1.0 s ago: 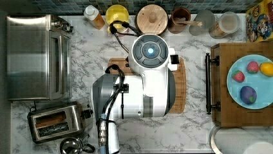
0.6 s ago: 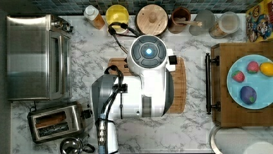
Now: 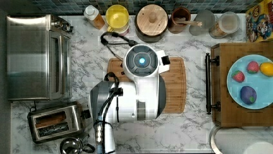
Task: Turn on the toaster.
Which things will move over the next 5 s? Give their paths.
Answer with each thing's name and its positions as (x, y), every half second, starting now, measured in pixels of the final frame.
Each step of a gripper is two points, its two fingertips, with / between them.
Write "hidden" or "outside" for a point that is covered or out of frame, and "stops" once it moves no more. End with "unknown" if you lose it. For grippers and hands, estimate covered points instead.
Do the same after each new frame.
gripper: (139, 74)/(135, 72) (125, 88)/(121, 87) (113, 97)/(109, 97) (93, 111)/(89, 111) (84, 115)/(80, 115) (88, 107)/(84, 108) (91, 114)/(87, 115) (90, 114)/(86, 115) (90, 113)/(86, 114) (91, 113)/(88, 114) (91, 111)/(87, 112)

